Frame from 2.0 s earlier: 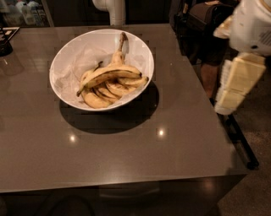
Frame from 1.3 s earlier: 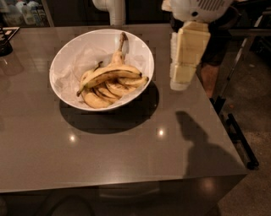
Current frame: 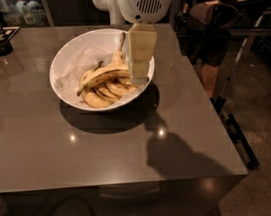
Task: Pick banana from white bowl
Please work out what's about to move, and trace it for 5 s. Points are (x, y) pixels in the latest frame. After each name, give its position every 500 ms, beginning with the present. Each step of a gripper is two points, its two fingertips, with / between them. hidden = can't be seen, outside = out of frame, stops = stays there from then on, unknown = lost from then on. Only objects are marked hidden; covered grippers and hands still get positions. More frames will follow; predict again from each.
robot gripper: (138, 83)/(133, 10) (124, 83)/(119, 15) (116, 85)/(113, 20) (113, 85)/(111, 25) (109, 86)/(109, 31) (107, 88)/(108, 36) (106, 92)/(109, 44) (105, 93)/(109, 46) (103, 91)/(105, 46) (104, 93)/(106, 46) (104, 94)/(105, 46)

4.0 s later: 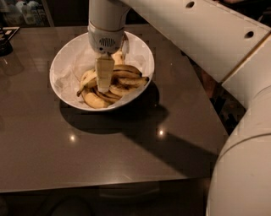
spotted yellow banana: (109, 76) (109, 76) (109, 76) (109, 76) (109, 76) (109, 76) (109, 76) (109, 77) (110, 78) (108, 68) (108, 62)
robot gripper: (103, 91)/(105, 46) (104, 93)/(106, 46) (104, 94)/(105, 46) (105, 95)/(108, 48) (106, 94)/(109, 52) (107, 93)/(109, 56) (108, 92)/(110, 60) (107, 84)/(109, 71) (107, 84)/(109, 73) (105, 74)/(107, 63) (105, 67)/(107, 57)

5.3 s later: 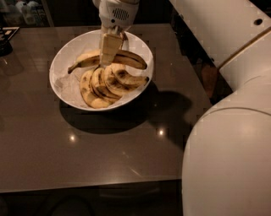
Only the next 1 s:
spotted yellow banana: (108, 59) (113, 59) (119, 59)
robot gripper: (105, 65)/(107, 54) (110, 65)/(112, 54) (116, 65)/(117, 54)

